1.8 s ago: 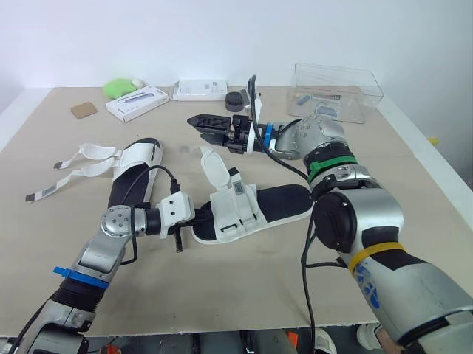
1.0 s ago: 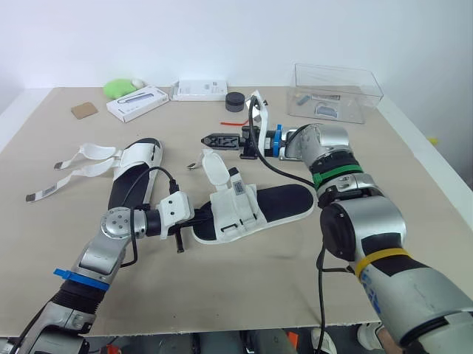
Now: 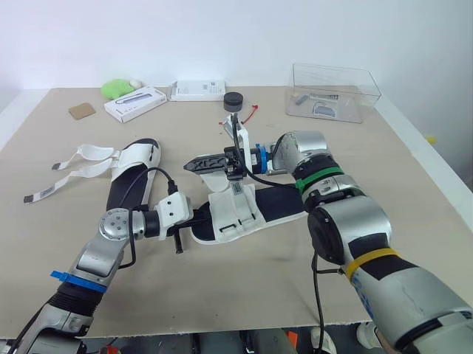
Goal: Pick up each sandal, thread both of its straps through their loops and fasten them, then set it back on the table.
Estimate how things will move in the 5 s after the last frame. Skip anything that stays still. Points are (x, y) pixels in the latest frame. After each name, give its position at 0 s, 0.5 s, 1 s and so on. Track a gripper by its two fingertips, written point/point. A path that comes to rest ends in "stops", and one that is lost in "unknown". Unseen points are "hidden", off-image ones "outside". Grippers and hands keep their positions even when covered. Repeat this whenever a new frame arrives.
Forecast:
right gripper: (183, 167)/(196, 171) (178, 145)/(191, 154) (188, 150)/(194, 153) (205, 161)/(213, 173) (222, 171)/(232, 192) (239, 181)/(251, 212) (245, 203)/(254, 221) (251, 226)/(257, 231) (252, 241)/(256, 237) (238, 224)/(241, 222) (226, 199)/(231, 200)

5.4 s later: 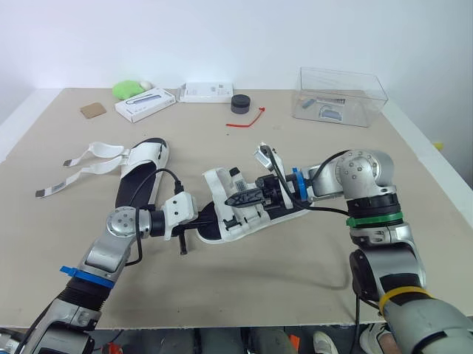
right gripper: (224, 202)/(228, 204) (225, 203)/(229, 204) (226, 204)/(231, 205) (229, 206)/(234, 207) (229, 209)/(234, 210) (225, 217)/(229, 217) (219, 224)/(223, 222) (218, 217)/(222, 216) (221, 211)/(226, 212) (226, 211)/(231, 212) (227, 210)/(231, 210)

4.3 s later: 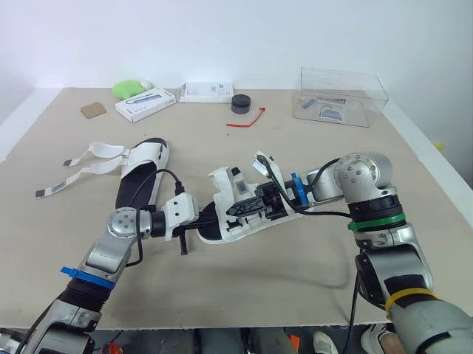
right gripper: (226, 212)/(231, 212) (226, 210)/(231, 211) (227, 209)/(231, 209) (227, 209)/(231, 209) (226, 210)/(231, 210) (226, 211)/(231, 211) (228, 212)/(233, 212) (230, 216)/(234, 216) (228, 224)/(232, 223) (225, 219)/(230, 217) (224, 209)/(229, 208)

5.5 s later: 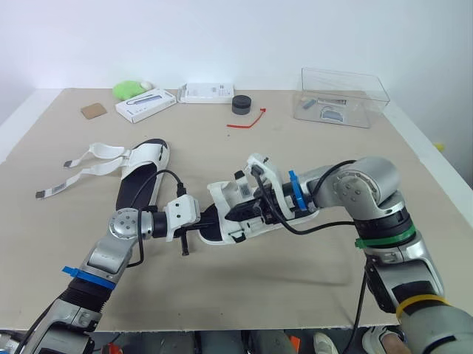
right gripper: (224, 218)/(228, 215) (225, 231)/(235, 215) (255, 255)/(256, 229) (235, 249)/(245, 227) (228, 251)/(239, 230) (231, 248)/(236, 241) (241, 251)/(238, 240) (253, 256)/(241, 237) (258, 259)/(241, 236) (240, 257)/(228, 244) (216, 230)/(214, 228)

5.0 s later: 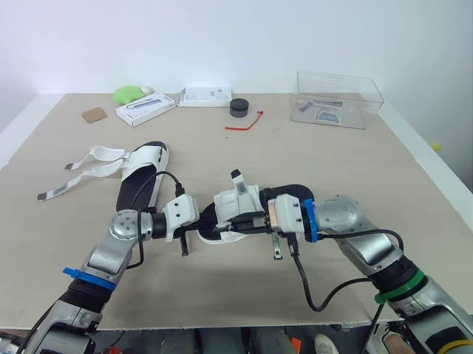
white and black strap sandal: (256, 212) (256, 212) (256, 212) (256, 212) (256, 212) (250, 214) (239, 216) (241, 221) (283, 171) (321, 177) (322, 181)
left gripper: (223, 221)/(223, 225) (224, 221)/(224, 225) (224, 220)/(224, 224) (225, 220)/(225, 224) (224, 218)/(224, 222) (210, 210)/(213, 226) (186, 199)/(195, 234) (180, 199)/(190, 237) (191, 189)/(202, 224) (204, 189)/(216, 223) (194, 183)/(211, 212)
right gripper: (216, 230)/(214, 228) (221, 197)/(218, 199) (222, 193)/(219, 195) (218, 188)/(215, 191) (221, 168)/(218, 175) (228, 165)/(229, 182) (233, 182)/(240, 208) (237, 193)/(241, 202) (296, 160)/(294, 164) (332, 159)/(329, 164) (309, 164)/(306, 178)

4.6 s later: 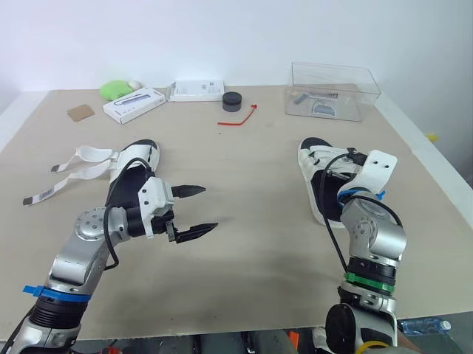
white and black strap sandal: (327, 181) (321, 181) (314, 180) (310, 179) stops
white and black strap sandal: (131, 176) (131, 176) (131, 176) (131, 176) (131, 176) (132, 176) (143, 185) (163, 203) (184, 223) (192, 231) (190, 233)
left gripper: (206, 190)/(219, 223) (191, 182)/(209, 210) (177, 174)/(199, 196) (155, 169)/(184, 183) (138, 165)/(172, 173) (151, 158)/(169, 165) (167, 175)/(171, 178) (182, 205)/(185, 208) (198, 238)/(199, 241) (202, 253)/(203, 256) (183, 258)/(198, 289)
right gripper: (338, 161)/(334, 166) (302, 165)/(299, 181) (267, 168)/(264, 196) (241, 169)/(238, 204) (233, 167)/(230, 200) (230, 166)/(227, 200) (235, 162)/(230, 194) (243, 165)/(238, 195) (249, 183)/(250, 217) (248, 195)/(254, 232) (244, 215)/(247, 232)

